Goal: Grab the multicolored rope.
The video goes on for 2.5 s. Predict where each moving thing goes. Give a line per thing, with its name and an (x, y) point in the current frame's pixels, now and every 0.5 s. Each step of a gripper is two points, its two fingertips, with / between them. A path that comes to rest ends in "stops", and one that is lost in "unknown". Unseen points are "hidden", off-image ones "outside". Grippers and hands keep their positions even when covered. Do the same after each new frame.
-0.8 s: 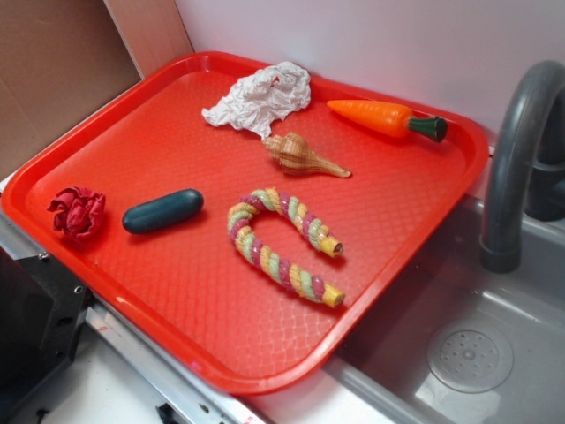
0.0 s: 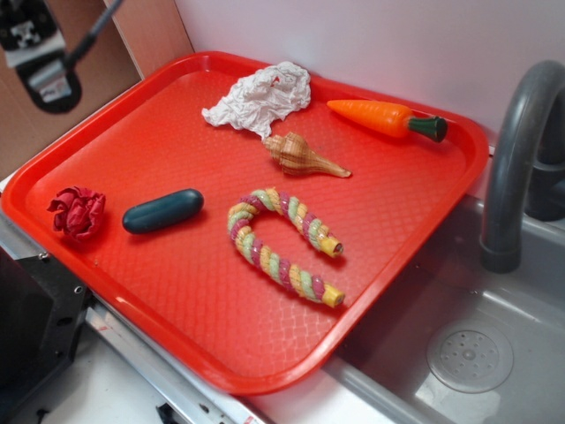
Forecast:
multicolored twisted rope: (282, 245) (282, 245) (282, 245) (285, 243) (290, 241) (293, 226)
robot's right gripper: (66, 46)/(81, 89) (195, 137)/(167, 198) (251, 223)/(206, 283) (294, 252)/(250, 314) (302, 248)/(266, 301) (300, 251)/(284, 277)

